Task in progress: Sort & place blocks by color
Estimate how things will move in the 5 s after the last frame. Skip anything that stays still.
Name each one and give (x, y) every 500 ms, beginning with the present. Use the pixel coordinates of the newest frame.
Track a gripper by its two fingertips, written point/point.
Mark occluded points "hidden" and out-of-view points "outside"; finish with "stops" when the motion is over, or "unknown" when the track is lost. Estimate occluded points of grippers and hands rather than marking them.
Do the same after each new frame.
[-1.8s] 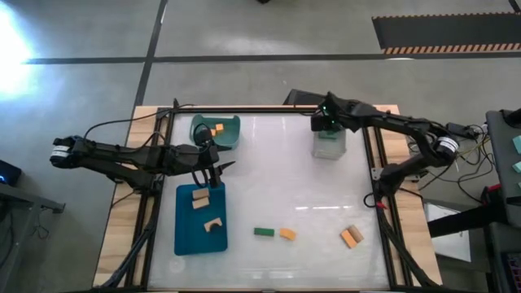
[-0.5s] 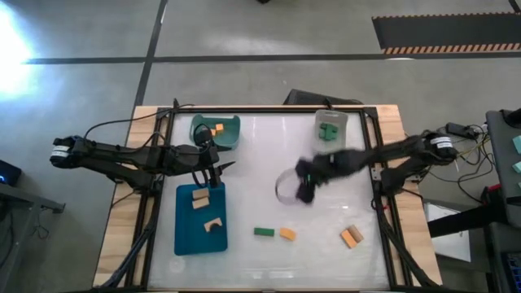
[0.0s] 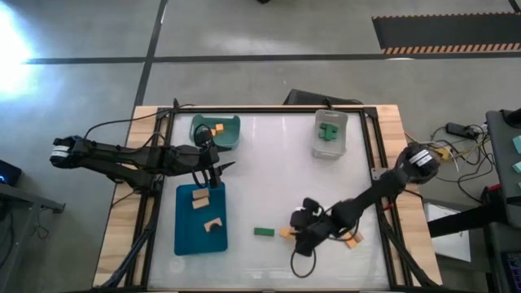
curved orange block: (287, 234) (286, 234) (288, 216) (267, 144) (239, 112) (232, 115) (229, 132) stops
robot's left gripper: (232, 150)/(235, 161) (232, 150)/(235, 161) (231, 149)/(235, 160) (225, 126)/(231, 137) (206, 107)/(214, 118) (207, 109)/(215, 119) (208, 110)/(216, 120) (220, 121)/(226, 131) (249, 168)/(250, 180) (260, 203)/(258, 215) (269, 220)/(266, 231)
robot's right gripper: (290, 234)/(292, 223) (284, 239)/(286, 232) (289, 220)/(290, 214) (271, 150)/(273, 145) (241, 112)/(243, 107) (233, 118)/(235, 113) (233, 124)/(235, 115) (256, 164)/(256, 155) (274, 190)/(274, 180) (282, 206)/(282, 196) (287, 218)/(287, 208)

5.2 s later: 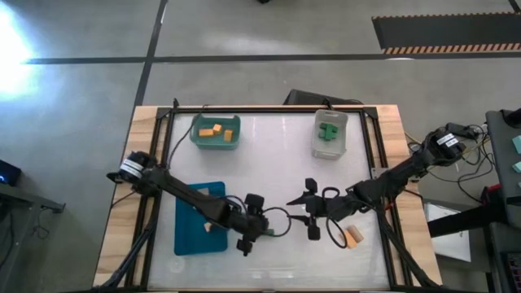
green rectangular block: (264, 232) (264, 232) (265, 233) (269, 226) (271, 219) (272, 214) (275, 211) (276, 208) hidden hidden hidden
robot's left gripper: (265, 221)/(263, 232) (260, 223)/(258, 234) (264, 228)/(261, 239) (266, 224)/(265, 229) (271, 214)/(270, 219) (271, 211)/(271, 216) (274, 207)/(274, 213) (274, 202)/(274, 216) (270, 195)/(270, 215) stops
robot's right gripper: (287, 216)/(287, 206) (287, 216)/(286, 206) (287, 216)/(286, 207) (289, 218)/(289, 208) (290, 223)/(289, 211) (282, 218)/(284, 204) (273, 219)/(275, 205) (273, 214)/(274, 208) (304, 146)/(307, 142) (329, 119)/(335, 117) (309, 141)/(317, 136)

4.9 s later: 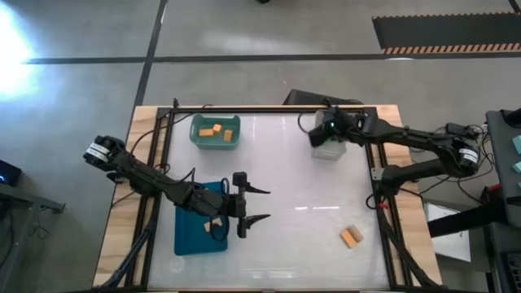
plain wooden cylinder: (356, 234) (356, 234) (356, 234) (358, 234) (335, 221) (306, 204) (292, 205) (282, 209) (278, 210) (275, 207) (272, 203)
robot's left gripper: (270, 194)/(270, 214) (270, 194)/(270, 215) (270, 194)/(270, 215) (270, 194)/(270, 215) (270, 195)/(270, 215) (270, 195)/(270, 215) (272, 201)/(272, 222) (279, 203)/(279, 222) (281, 205)/(281, 213) (280, 203)/(281, 211) (256, 197)/(256, 204)
robot's right gripper: (315, 130)/(324, 126) (319, 205)/(325, 199) (357, 235)/(365, 229) (354, 236)/(361, 229) (354, 230)/(359, 226) (305, 203)/(308, 198) (283, 215)/(283, 208) (278, 215)/(277, 207) (278, 215)/(277, 207) (281, 214)/(281, 199) (293, 197)/(294, 182)

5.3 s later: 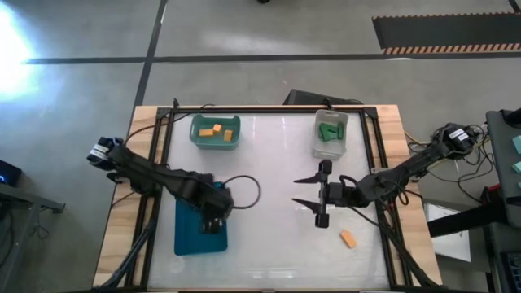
plain wooden cylinder: hidden hidden (191, 221) (190, 227) (189, 232) stops
orange rectangular block: (348, 238) (348, 238) (348, 238) (348, 238) hidden (313, 225) (291, 224) (275, 221) (273, 217) (265, 196) (239, 144)
robot's left gripper: (214, 205)/(215, 212) (186, 210)/(192, 218) (209, 208)/(211, 224) (235, 206)/(233, 222) (235, 206)/(233, 222) (244, 209)/(241, 226) (265, 216)/(261, 234) (273, 216)/(268, 234) (278, 216)/(277, 220) (275, 200)/(275, 203) (232, 130)/(233, 132)
robot's right gripper: (293, 197)/(294, 182) (292, 198)/(294, 183) (293, 210)/(294, 198) (336, 238)/(345, 232) (344, 253)/(352, 245) (328, 237)/(329, 236) (283, 229)/(284, 227) (270, 221)/(270, 218) (270, 220)/(270, 217) (276, 215)/(277, 202) (288, 177)/(292, 167)

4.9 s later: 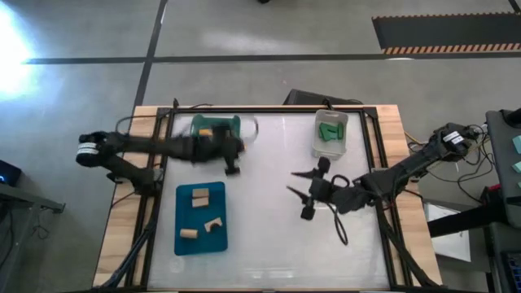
orange rectangular block: (239, 144) hidden hidden hidden (208, 138) stops
robot's left gripper: (243, 146)/(243, 148) (219, 116)/(219, 118) (211, 122)/(212, 127) (223, 124)/(225, 129) (220, 153)/(220, 155) (216, 156)/(216, 156) (216, 157)/(216, 157) (217, 159)/(217, 159) (221, 163)/(221, 163) (224, 168)/(224, 168) (224, 173)/(224, 173)
robot's right gripper: (287, 186)/(291, 175) (291, 138)/(296, 131) (292, 123)/(296, 117) (287, 142)/(289, 136) (296, 158)/(297, 155) (318, 162)/(318, 160) (330, 162)/(330, 159) (335, 159)/(336, 156) (332, 165)/(332, 162) (328, 170)/(328, 168) (328, 170)/(328, 168)

